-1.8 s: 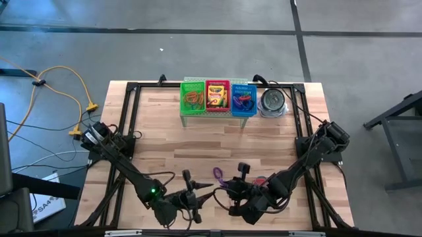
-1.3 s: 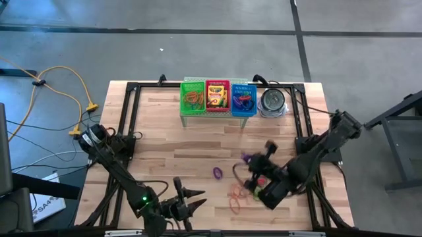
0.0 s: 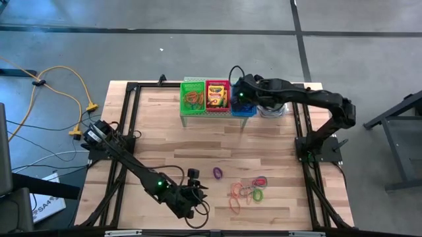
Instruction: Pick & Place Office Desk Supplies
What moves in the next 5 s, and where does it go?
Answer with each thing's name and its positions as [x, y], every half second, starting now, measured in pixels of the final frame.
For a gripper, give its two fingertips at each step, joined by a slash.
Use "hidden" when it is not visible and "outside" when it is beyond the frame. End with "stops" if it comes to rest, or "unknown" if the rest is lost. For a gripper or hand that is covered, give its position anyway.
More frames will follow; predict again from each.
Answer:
robot's left gripper: [208, 189]/[207, 195] [208, 188]/[208, 195] [207, 188]/[207, 194] [210, 184]/[210, 190] [215, 183]/[214, 189] stops
robot's right gripper: [241, 95]/[245, 93] [239, 96]/[244, 93] [241, 110]/[246, 107] [249, 156]/[252, 151] [251, 159]/[255, 154] [251, 161]/[255, 156] [253, 162]/[256, 157] [251, 165]/[255, 160] [249, 165]/[252, 160] [248, 164]/[252, 158] [245, 167]/[252, 155]

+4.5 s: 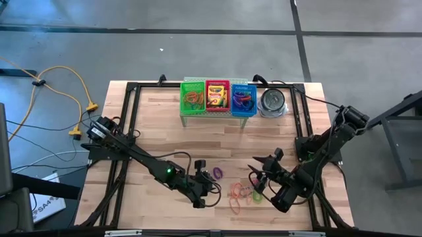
orange rubber band: [235, 205] [235, 205] [235, 205] [235, 205] [235, 205] [235, 205] [235, 205] [235, 205] [235, 205] [235, 200] [234, 193]
robot's left gripper: [216, 181]/[216, 188] [216, 181]/[216, 188] [215, 180]/[215, 186] [219, 181]/[219, 187] [233, 191]/[231, 197] [235, 189]/[234, 195] [230, 192]/[228, 198] [233, 189]/[232, 195] stops
robot's right gripper: [248, 164]/[252, 158] [245, 167]/[252, 155] [245, 168]/[253, 156] [245, 169]/[252, 157] [245, 169]/[252, 157] [245, 170]/[252, 158] [245, 172]/[252, 160] stops

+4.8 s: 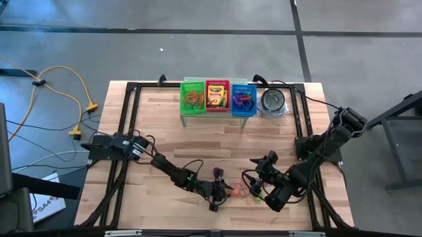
orange rubber band: [235, 194] [233, 193] [232, 194] [229, 197] [227, 199] [226, 199] hidden hidden hidden hidden hidden
orange rubber band: [237, 190] [236, 189] [236, 189] [234, 193] [233, 195] stops
robot's left gripper: [233, 191]/[233, 196] [232, 192]/[232, 195] [231, 195]/[231, 195] [224, 192]/[224, 192] [227, 189]/[227, 189] [224, 203]/[224, 203] [199, 214]/[199, 214] [192, 201]/[192, 201] [193, 199]/[193, 199] [194, 169]/[194, 169] [191, 95]/[191, 95]
robot's right gripper: [242, 172]/[249, 160] [242, 172]/[249, 160] [242, 172]/[249, 160] [242, 172]/[249, 160] [240, 174]/[247, 162] [238, 179]/[245, 167] [233, 184]/[239, 173] [230, 185]/[236, 174] [230, 197]/[233, 185] [233, 211]/[233, 197] [232, 213]/[233, 200]

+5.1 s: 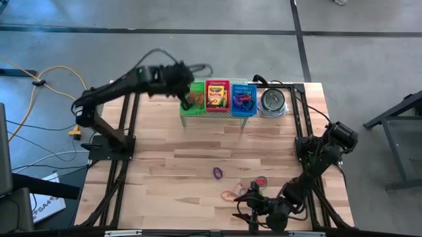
robot's left gripper: [188, 88]/[188, 88] [195, 86]/[195, 86] [196, 85]/[197, 87] [198, 90]/[199, 93] [194, 113]/[195, 115] [188, 139]/[189, 142] [192, 142]/[192, 145] [204, 144]/[204, 148] [201, 139]/[202, 143] [203, 133]/[203, 137] [204, 142]/[204, 145]

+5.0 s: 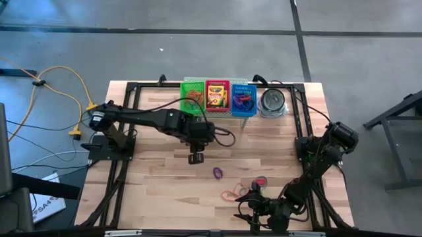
robot's left gripper: [204, 142]/[204, 145] [203, 142]/[204, 149] [198, 151]/[195, 166] [206, 162]/[200, 176] [213, 164]/[208, 178] [221, 170]/[216, 183] [220, 171]/[215, 184] [219, 170]/[215, 181] [218, 170]/[216, 177] stops

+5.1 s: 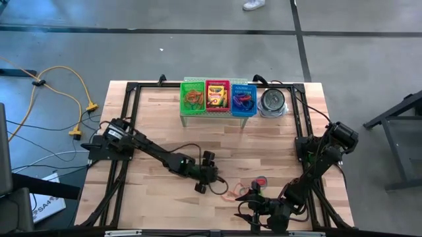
purple hair tie: hidden [213, 169] [213, 169] [211, 172] [208, 175] [207, 178] [211, 178] [218, 201] [220, 203] [224, 197] [224, 197]
robot's left gripper: [218, 169]/[216, 176] [215, 168]/[214, 175] [212, 170]/[212, 177] [211, 172]/[211, 177] [211, 178]/[211, 179] [207, 182]/[207, 183] [212, 181]/[212, 182] [217, 202]/[217, 203] [219, 210]/[218, 210] [224, 202]/[224, 203] [224, 201]/[224, 201]
robot's right gripper: [235, 214]/[235, 201] [235, 214]/[235, 201] [235, 214]/[235, 201] [235, 214]/[235, 201] [234, 214]/[235, 200] [232, 208]/[233, 195] [231, 208]/[232, 195] [231, 210]/[232, 197] [228, 210]/[227, 197] [225, 206]/[223, 193] [225, 209]/[223, 195]

